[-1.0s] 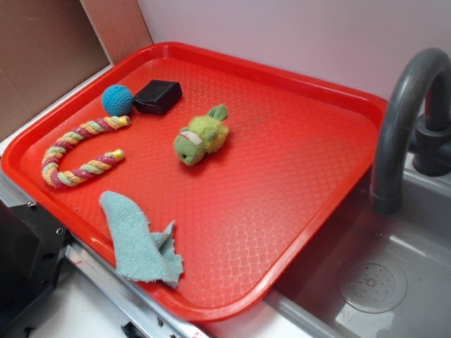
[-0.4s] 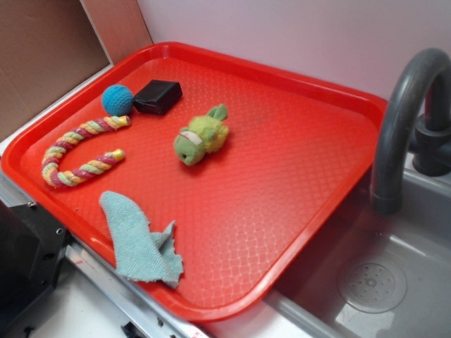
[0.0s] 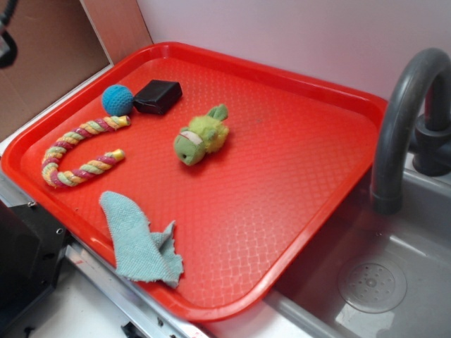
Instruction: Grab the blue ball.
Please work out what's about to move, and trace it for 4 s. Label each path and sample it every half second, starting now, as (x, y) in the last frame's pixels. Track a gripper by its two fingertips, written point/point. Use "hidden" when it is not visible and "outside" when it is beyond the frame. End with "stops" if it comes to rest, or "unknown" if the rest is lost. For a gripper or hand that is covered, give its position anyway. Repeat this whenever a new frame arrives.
blue crocheted ball: (117, 101) (117, 101) (117, 101) (120, 101) (122, 102) (123, 104) (124, 105) (96, 80) (68, 55)
robot's right gripper: outside/(13, 49) (18, 60)/(44, 76) (80, 75)/(105, 88) (110, 78)/(135, 90) (125, 86)/(147, 100) (126, 98)/(147, 111) (130, 107)/(144, 115) (130, 104)/(142, 111) (76, 58)/(90, 62)

